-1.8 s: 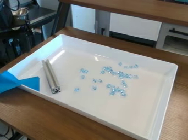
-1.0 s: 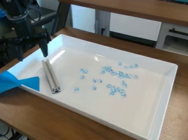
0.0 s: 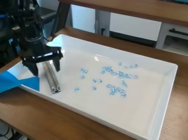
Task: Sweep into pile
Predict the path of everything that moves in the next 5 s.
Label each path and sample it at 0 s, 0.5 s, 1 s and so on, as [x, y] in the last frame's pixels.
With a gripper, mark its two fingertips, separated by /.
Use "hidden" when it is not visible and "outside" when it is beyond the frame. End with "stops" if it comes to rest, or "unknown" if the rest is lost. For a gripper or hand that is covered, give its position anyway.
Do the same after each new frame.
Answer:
silver aluminum bar: [51, 76] [56, 77] [60, 78] [74, 76] [88, 74] [107, 77] [126, 79] [147, 82] [155, 77] [117, 72] [105, 85]
blue translucent beads: [112, 79] [112, 79] [112, 79] [113, 79] [115, 79] [124, 79] [134, 80] [148, 81] [152, 82] stops
black robot gripper: [36, 76]/[58, 71] [46, 79]/[62, 76] [56, 82]/[67, 81] [70, 80]/[80, 79] [83, 78]/[93, 77] [102, 80]/[113, 79] [121, 82]/[132, 81] [142, 86]/[153, 84] [150, 81]/[163, 78] [112, 77]/[124, 75] [100, 90]/[112, 88]

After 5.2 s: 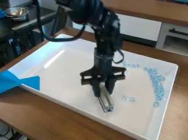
silver aluminum bar: [103, 92] [114, 92] [126, 88] [138, 85] [147, 83] [135, 64] [122, 66] [109, 68] [105, 71] [110, 71] [115, 72]
black robot gripper: [98, 97]/[110, 94] [108, 96]/[120, 94] [121, 92]/[132, 89] [133, 89]/[144, 85] [144, 86]/[155, 82] [131, 68]/[142, 64] [117, 69]/[128, 68] [104, 71]/[114, 72] [100, 73]/[110, 76] [105, 72]/[116, 75] [109, 73]/[120, 75]

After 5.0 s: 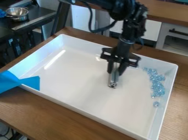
silver aluminum bar: [115, 72] [129, 76] [142, 81] [138, 80] [115, 70] [126, 93] [131, 96] [134, 89] [137, 80] [133, 67] [113, 64]
blue translucent beads: [154, 81] [155, 82] [156, 83] [157, 83] [157, 83] [157, 83] [156, 81] [154, 77] [153, 76] stops
white plastic tray: [102, 84] [102, 84] [102, 84] [102, 84] [102, 84] [102, 84] [101, 82] [98, 80] stops
black robot gripper: [109, 73]/[120, 75] [123, 78]/[134, 81] [136, 83]/[147, 86] [131, 82]/[143, 84] [108, 73]/[121, 72] [122, 97]/[133, 94] [128, 101]/[138, 96] [131, 94]/[141, 89] [134, 85]/[144, 79] [130, 71]/[139, 65] [110, 68]/[119, 64]

